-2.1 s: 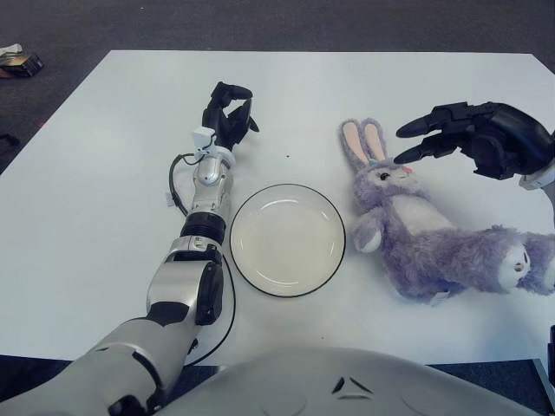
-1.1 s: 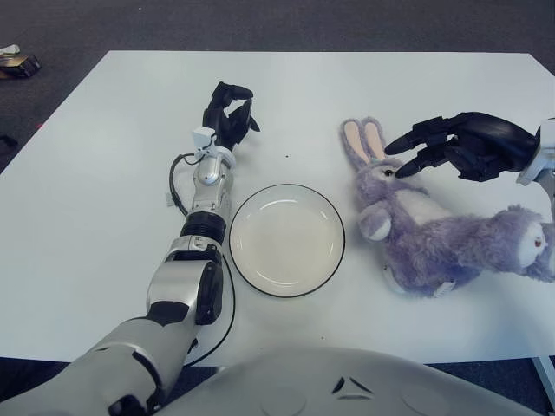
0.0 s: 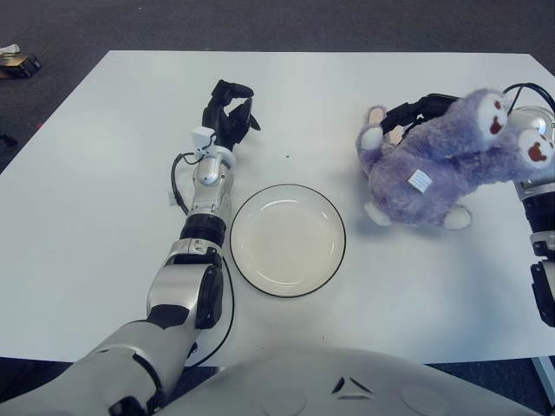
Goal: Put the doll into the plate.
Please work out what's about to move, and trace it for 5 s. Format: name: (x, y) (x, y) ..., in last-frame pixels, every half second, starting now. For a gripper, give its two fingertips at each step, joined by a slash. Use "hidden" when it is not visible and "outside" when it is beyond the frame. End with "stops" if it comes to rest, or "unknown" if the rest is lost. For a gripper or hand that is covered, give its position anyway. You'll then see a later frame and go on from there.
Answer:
purple plush rabbit doll: (440, 160) (416, 150) (390, 151) (363, 151) (342, 152) stops
left gripper: (259, 129)/(252, 93) (261, 132)/(255, 95) (261, 133)/(254, 98) (260, 135)/(254, 100) (260, 136)/(253, 101) (261, 136)/(255, 102) (261, 136)/(256, 102) (261, 137)/(255, 102) (261, 138)/(255, 104) (262, 139)/(257, 106) (262, 140)/(258, 107)
right gripper: (403, 140)/(373, 133) (382, 134)/(356, 129) (371, 123)/(347, 117) (361, 112)/(339, 106) (353, 102)/(334, 95) (355, 95)/(341, 89) (358, 88)/(347, 82) (394, 68)/(368, 56) (415, 90)/(386, 69) (423, 124)/(396, 90) (426, 149)/(401, 101)

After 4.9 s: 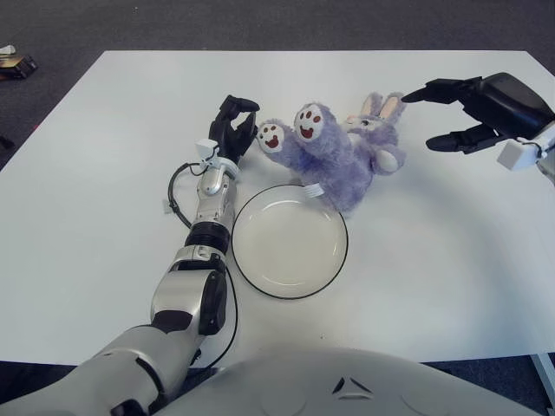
right gripper: (426, 144)/(401, 100) (425, 162)/(399, 104) (418, 172)/(391, 108) (409, 179)/(382, 112) (400, 186)/(374, 117) (387, 186)/(362, 117) (374, 185)/(351, 116) (367, 180)/(343, 110) (362, 175)/(337, 111) (357, 172)/(330, 116) (358, 165)/(336, 122)

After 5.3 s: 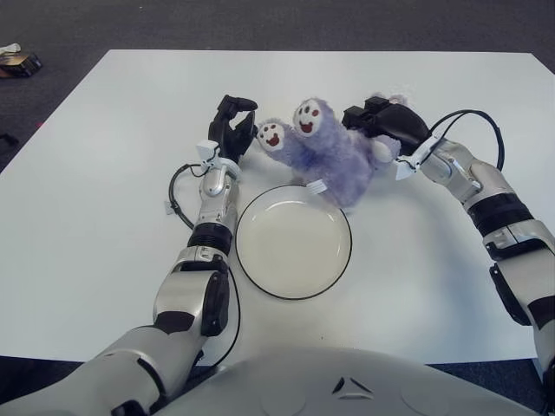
purple plush rabbit doll: (339, 148) (345, 148) (349, 142) (349, 129) (343, 119) (336, 120) (328, 137) (320, 154) (312, 171) (306, 183) (305, 191)
left gripper: (262, 140)/(257, 106) (263, 141)/(257, 106) (262, 141)/(255, 107) (255, 141)/(248, 107) (244, 142)/(237, 108) (245, 135)/(238, 101) (238, 133)/(232, 95) (243, 131)/(237, 94) (249, 130)/(242, 93) (253, 129)/(247, 93) (256, 130)/(250, 94)
right gripper: (360, 159)/(343, 127) (364, 155)/(352, 125) (369, 149)/(360, 119) (373, 139)/(364, 108) (369, 127)/(356, 94) (351, 124)/(329, 90) (343, 132)/(317, 98) (341, 141)/(315, 107) (339, 150)/(313, 117) (338, 159)/(311, 125) (339, 171)/(308, 132)

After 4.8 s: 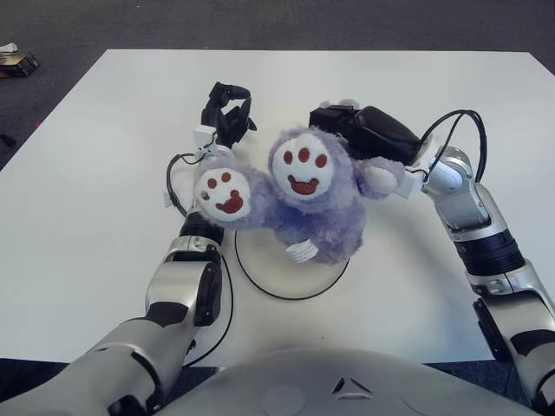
purple plush rabbit doll: (304, 186) (308, 198) (300, 205) (287, 237) stops
right gripper: (337, 163)/(310, 129) (342, 183)/(304, 137) (349, 208)/(299, 161) (341, 208)/(287, 157) (337, 204)/(287, 151) (336, 201)/(286, 148) (336, 197)/(289, 143) (351, 169)/(318, 109) (374, 127)/(362, 61) (395, 100)/(403, 32) (417, 86)/(427, 37)

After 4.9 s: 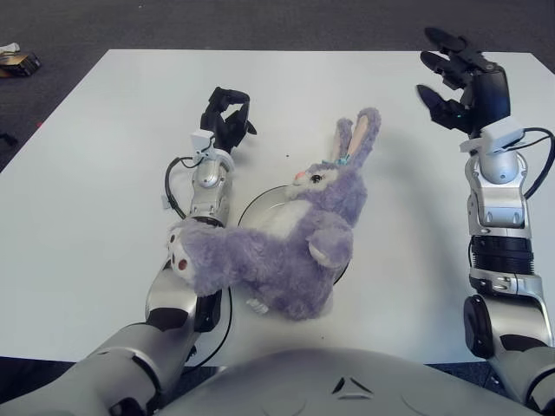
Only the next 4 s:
left gripper: (256, 133)/(249, 99) (254, 138)/(248, 104) (252, 141)/(245, 108) stops
right gripper: (417, 87)/(425, 30) (418, 85)/(436, 63) (405, 108)/(431, 95) (402, 116)/(432, 101) (402, 130)/(429, 109) (402, 146)/(424, 120) (397, 162)/(411, 132) (391, 177)/(401, 145) (391, 181)/(400, 149)

